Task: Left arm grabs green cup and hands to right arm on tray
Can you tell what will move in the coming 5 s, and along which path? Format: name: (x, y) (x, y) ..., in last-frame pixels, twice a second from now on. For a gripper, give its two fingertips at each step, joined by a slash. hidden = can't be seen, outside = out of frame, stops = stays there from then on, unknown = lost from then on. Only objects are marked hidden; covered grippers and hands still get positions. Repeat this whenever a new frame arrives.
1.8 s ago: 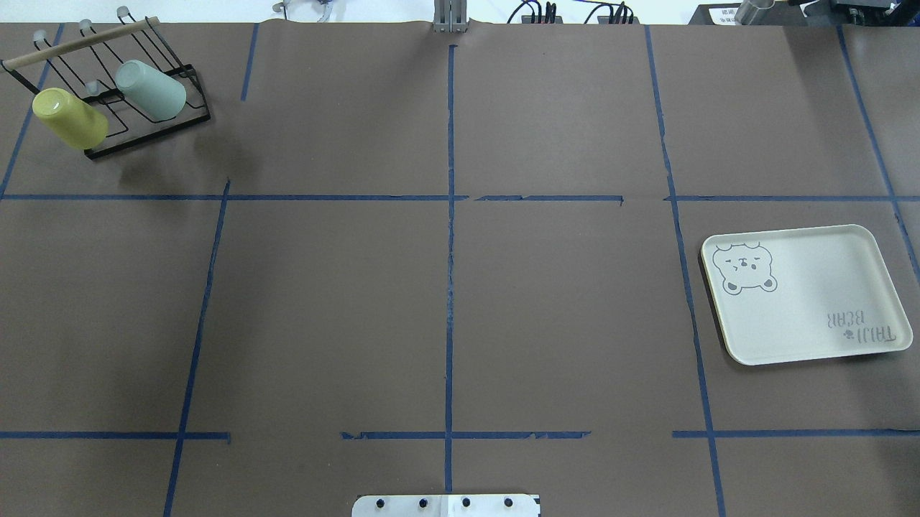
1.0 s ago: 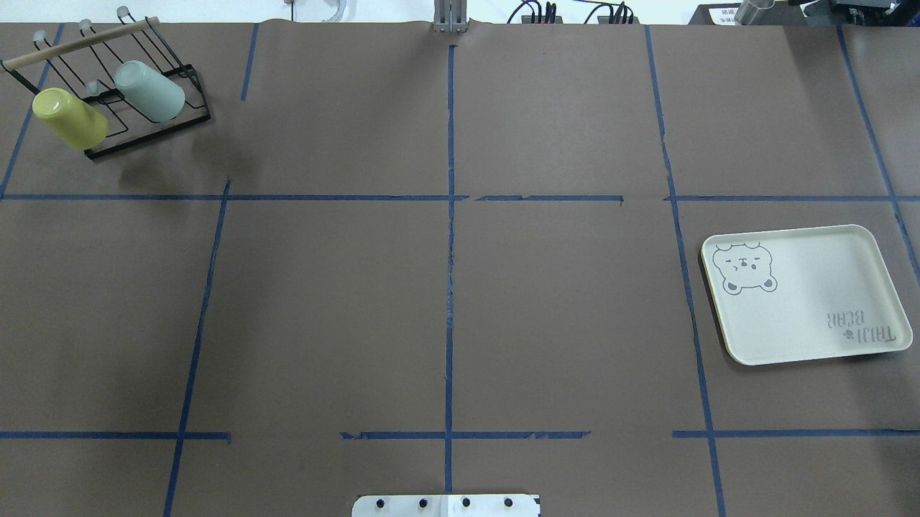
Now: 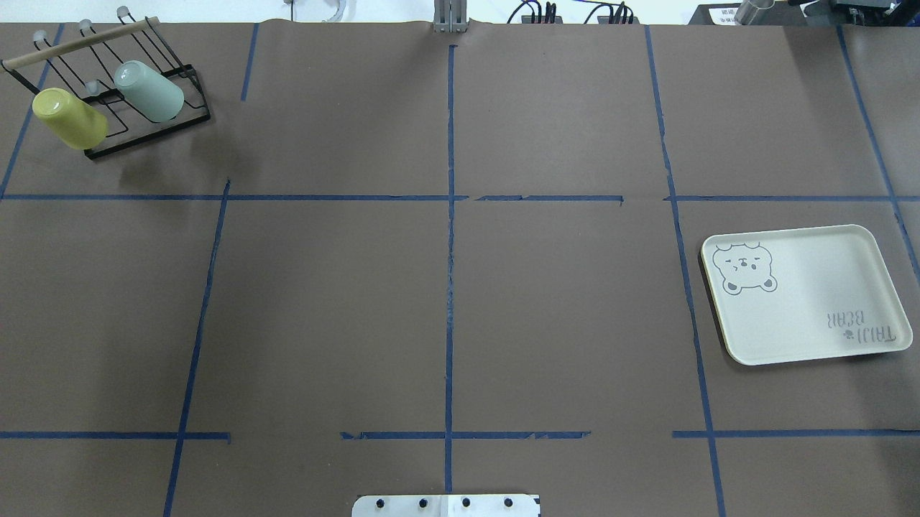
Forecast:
pale green cup: (149, 90) (149, 90) (149, 90) (149, 90) (149, 90) (149, 90) (149, 90) (149, 90) (151, 89) (145, 77) (130, 64)
robot's left gripper: outside outside (25, 80)/(81, 99) (80, 54)/(133, 68) (109, 70)/(160, 81) (102, 61)/(154, 74) (106, 65)/(158, 79) (119, 76)/(170, 90) (123, 78)/(171, 91) (117, 65)/(154, 74) (105, 49)/(141, 57)

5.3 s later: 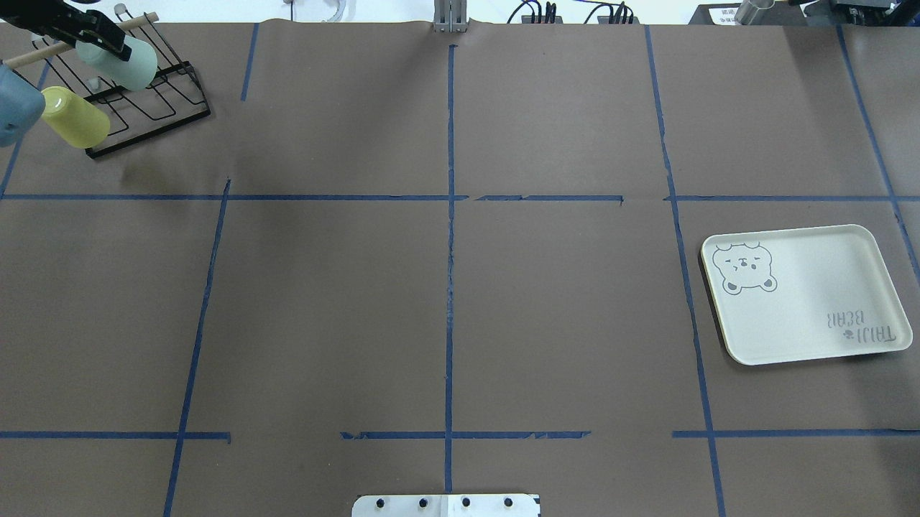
pale green cup: (118, 59) (143, 71) (169, 83) (222, 118) (286, 156) (341, 172) (369, 170) (391, 178) (433, 206) (452, 227) (468, 247)
robot's left gripper: (89, 47)/(127, 55) (86, 44)/(126, 51) (129, 71)/(169, 67) (192, 121)/(230, 106) (257, 159)/(293, 143) (314, 175)/(349, 160) (344, 178)/(371, 155) (369, 193)/(391, 164) (412, 225)/(427, 193) (430, 249)/(441, 212) (454, 276)/(463, 233)
robot's right gripper: outside outside outside outside outside (882, 135)/outside (792, 143)/(823, 157) (721, 187)/(739, 212) (668, 226)/(667, 261) (636, 243)/(611, 285) (597, 247)/(569, 291)

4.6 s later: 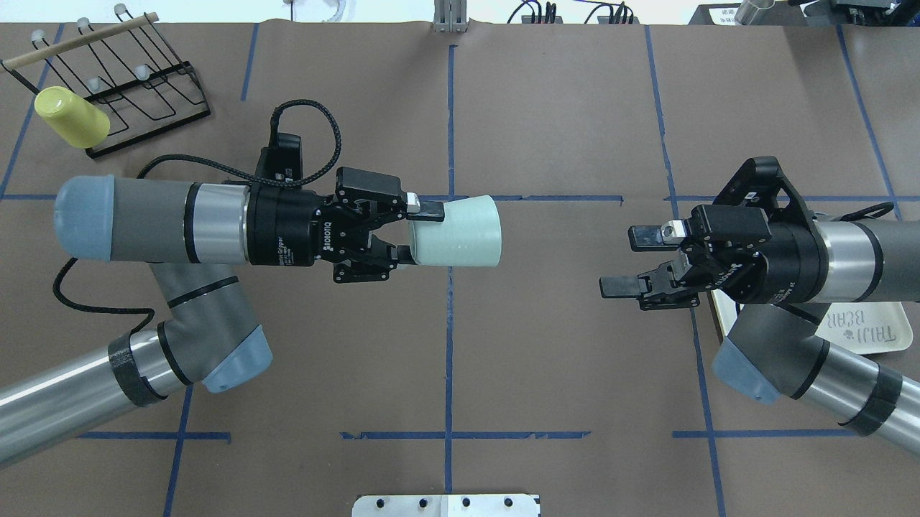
pale green cup: (457, 233) (472, 252) (488, 272) (503, 291) (507, 298) (509, 302) (509, 305) (517, 307) (591, 284) (665, 260) (749, 227)
robot's left gripper: (435, 255)/(445, 216) (460, 282)/(469, 238) (473, 300)/(482, 255) (479, 315)/(488, 269) (482, 321)/(492, 276) (484, 324)/(494, 279) (486, 324)/(495, 279) (481, 325)/(491, 267) (474, 328)/(485, 264) (471, 316)/(481, 252) (455, 259)/(469, 200)
robot's right gripper: (625, 242)/(597, 285) (591, 249)/(564, 294) (584, 253)/(556, 298) (576, 246)/(549, 292) (558, 253)/(533, 295) (536, 271)/(523, 295) (529, 289)/(528, 292) (538, 291)/(537, 293) (563, 296)/(562, 298) (662, 280)/(661, 281) (764, 205)/(764, 207)

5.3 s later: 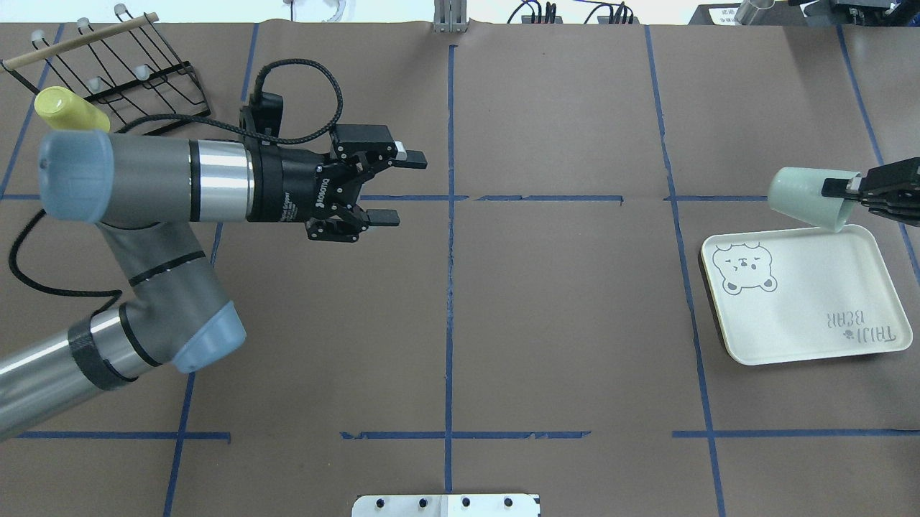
pale green cup: (812, 198) (844, 237) (850, 257) (849, 272) (835, 277) (827, 280) stops
robot's left gripper: (398, 214)/(422, 162) (296, 169)/(334, 131) (213, 151)/(266, 129) (182, 154)/(241, 137) (181, 153)/(240, 136) (182, 153)/(241, 136) (179, 156)/(238, 140) (109, 172)/(171, 180) outside outside outside
robot's right gripper: (820, 189)/(820, 190) (843, 227)/(844, 228) (842, 261)/(844, 262) (827, 269)/(829, 269) (818, 275)/(820, 275) (807, 281)/(813, 280) (798, 262)/(836, 255) (885, 199)/outside outside outside outside

